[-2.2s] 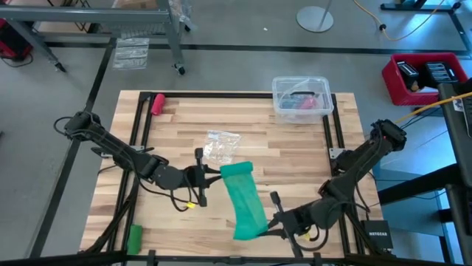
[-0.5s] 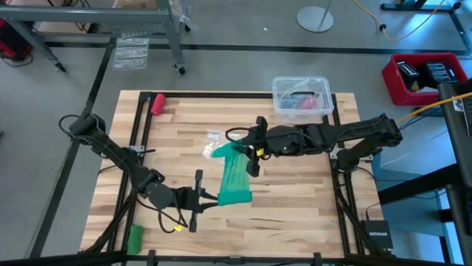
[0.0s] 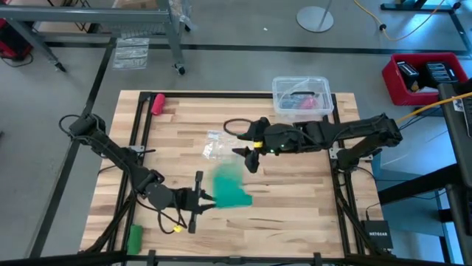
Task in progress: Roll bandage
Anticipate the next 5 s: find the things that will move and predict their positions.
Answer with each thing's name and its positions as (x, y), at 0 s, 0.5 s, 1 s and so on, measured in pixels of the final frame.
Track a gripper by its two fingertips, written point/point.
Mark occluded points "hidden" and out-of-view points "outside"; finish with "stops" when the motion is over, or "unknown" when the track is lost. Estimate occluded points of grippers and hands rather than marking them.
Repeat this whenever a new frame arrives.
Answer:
teal bandage: (231, 190) (229, 203) (230, 198) stops
robot's left gripper: (223, 205)/(223, 206) (223, 204)/(223, 205) (224, 198)/(224, 198) stops
robot's right gripper: (233, 149)/(238, 137) (235, 148)/(239, 137) (263, 199)/(262, 183) (248, 197)/(248, 186) (249, 199)/(250, 187) (249, 206)/(249, 195) (242, 207)/(239, 196) (236, 199)/(238, 186) (263, 150)/(275, 138) (255, 204)/(259, 187) (255, 226)/(253, 209)

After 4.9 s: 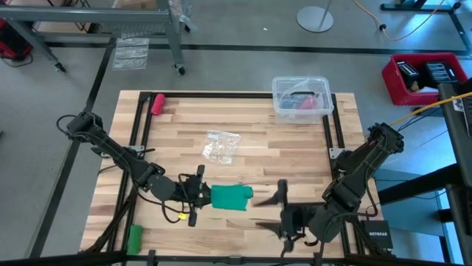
teal bandage: (231, 197) (230, 191) (232, 183) (232, 183) (234, 181) (235, 178) (235, 183) (234, 188) (241, 181) (240, 178) (236, 180)
robot's left gripper: (224, 198)/(224, 199) (224, 187)/(224, 187) (225, 179)/(225, 179) (226, 177)/(226, 177) (224, 179)/(224, 179) (224, 191)/(224, 191) (226, 206)/(225, 207) (220, 217)/(220, 217) (222, 201)/(222, 202) (226, 194)/(226, 194) (225, 196)/(225, 196)
robot's right gripper: (255, 222)/(254, 205) (247, 207)/(247, 191) (238, 186)/(240, 172) (237, 184)/(238, 178) (236, 179)/(236, 178) (243, 162)/(244, 161) (245, 154)/(245, 153) (246, 156)/(247, 149) (261, 157)/(264, 142) (268, 152)/(271, 138) (252, 153)/(257, 134)

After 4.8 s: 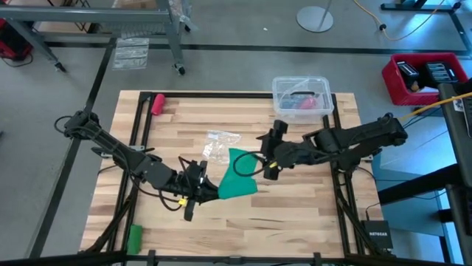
teal bandage: (238, 177) (235, 184) (234, 188) (232, 187) (233, 181) (235, 177) (235, 170) (235, 164) stops
robot's left gripper: (225, 195)/(225, 196) (225, 196)/(225, 196) (220, 194)/(220, 195) (221, 193)/(221, 194) (221, 189)/(220, 189) (220, 169)/(220, 169) (222, 159)/(222, 159) (227, 162)/(227, 162) (228, 169)/(228, 170) (229, 173)/(229, 174) (228, 175)/(228, 176)
robot's right gripper: (254, 156)/(257, 139) (251, 148)/(257, 131) (262, 181)/(262, 161) (248, 190)/(248, 172) (248, 185)/(248, 184) (251, 203)/(251, 202) (246, 201)/(246, 200) (237, 180)/(237, 179) (231, 160)/(231, 158) (231, 154)/(235, 141) (233, 160)/(236, 149)

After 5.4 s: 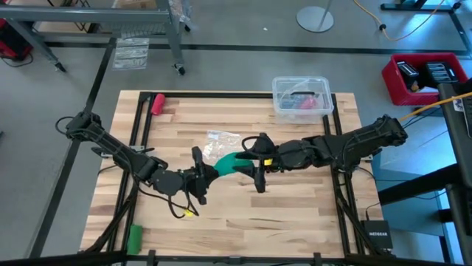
teal bandage: (233, 164) (234, 169) (236, 185) (237, 188) (237, 191) (237, 191) (238, 183) stops
robot's left gripper: (225, 170)/(225, 171) (226, 177)/(226, 177) (226, 198)/(226, 198) (227, 195)/(227, 196) (225, 197)/(225, 197) (225, 197)/(225, 197) (224, 181)/(224, 182) (225, 173)/(225, 173) (232, 178)/(232, 178) (233, 185)/(233, 186) (231, 190)/(231, 191)
robot's right gripper: (233, 167)/(235, 156) (232, 166)/(233, 153) (244, 183)/(243, 171) (257, 181)/(256, 169) (257, 194)/(258, 182) (248, 191)/(247, 180) (253, 201)/(253, 201) (257, 213)/(257, 212) (249, 195)/(248, 194) (241, 176)/(241, 176) (240, 173)/(240, 163)

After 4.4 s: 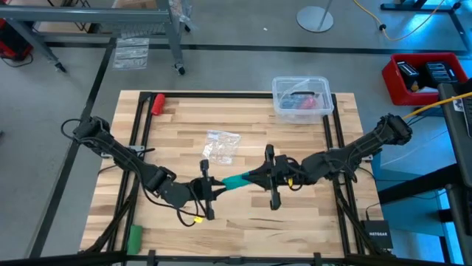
teal bandage: (238, 180) (239, 180) (240, 179) (240, 192) (240, 191) (235, 195) (233, 195) (233, 195) (234, 195) (234, 193) (237, 190)
robot's left gripper: (233, 184)/(233, 185) (231, 190)/(231, 190) (231, 191)/(231, 192) (231, 192)/(231, 193) (231, 194)/(231, 194) (223, 198)/(223, 198) (222, 200)/(222, 200) (222, 201)/(222, 201) (223, 200)/(223, 200) (224, 198)/(224, 199) (224, 191)/(224, 191)
robot's right gripper: (242, 177)/(242, 176) (240, 173)/(240, 165) (240, 172)/(241, 161) (241, 169)/(243, 158) (243, 170)/(246, 153) (261, 193)/(262, 176) (249, 200)/(248, 183) (252, 200)/(251, 193) (251, 206)/(248, 191) (247, 199)/(246, 190) (249, 203)/(249, 202)

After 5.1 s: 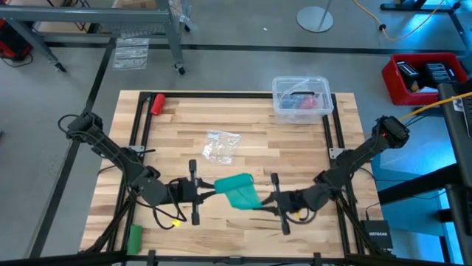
teal bandage: (238, 190) (240, 187) (240, 180) (239, 178) (240, 176) (240, 174) (239, 173) (240, 175) stops
robot's left gripper: (224, 188)/(224, 188) (227, 179)/(227, 179) (231, 179)/(231, 179) (233, 185)/(233, 186) (233, 187)/(233, 187) (233, 186)/(233, 187) (232, 186)/(233, 187) (232, 188)/(232, 188) (230, 179)/(230, 179) stops
robot's right gripper: (252, 209)/(252, 208) (253, 217)/(252, 216) (245, 198)/(245, 197) (235, 175)/(235, 173) (234, 175)/(235, 163) (234, 167)/(236, 155) (230, 167)/(231, 155) (232, 172)/(233, 160) (231, 166)/(233, 156) (229, 160)/(234, 155) (237, 161)/(241, 157)

